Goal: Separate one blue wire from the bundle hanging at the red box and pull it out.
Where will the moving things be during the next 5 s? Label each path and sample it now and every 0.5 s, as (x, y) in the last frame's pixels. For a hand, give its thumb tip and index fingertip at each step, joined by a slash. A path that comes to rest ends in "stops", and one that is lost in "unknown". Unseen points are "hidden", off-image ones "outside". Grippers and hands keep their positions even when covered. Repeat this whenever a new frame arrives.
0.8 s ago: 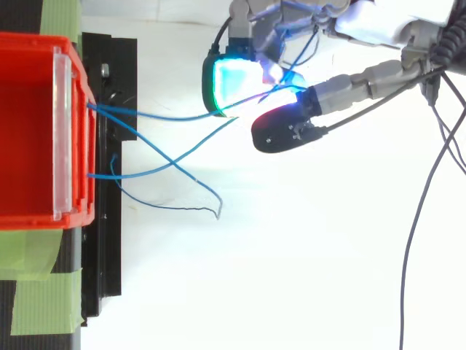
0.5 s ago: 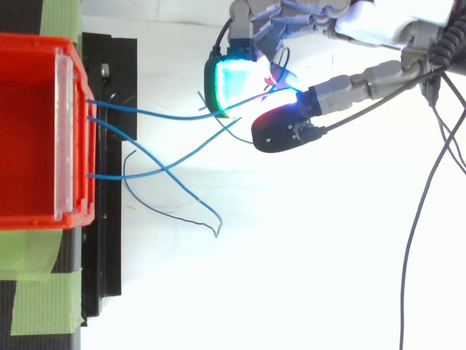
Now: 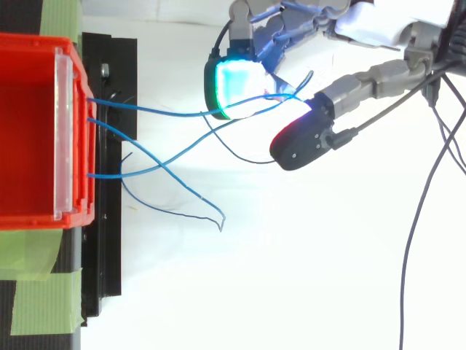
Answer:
blue wire: (214, 113) (205, 119) (217, 116) (224, 115) (210, 120) (204, 138) (213, 144) (230, 138) (237, 135) stops
blue wire: (211, 133) (199, 141) (207, 138) (205, 138) (168, 149) (154, 152) (146, 184) (140, 215) (138, 223) stops
robot hand: (274, 147)/(239, 115) (267, 132)/(240, 116) (262, 129)/(243, 118) (258, 128)/(245, 120) (258, 132)/(244, 124) (265, 153)/(252, 143) (292, 169)/(279, 158) (329, 180)/(315, 170) (345, 188)/(330, 177) stops

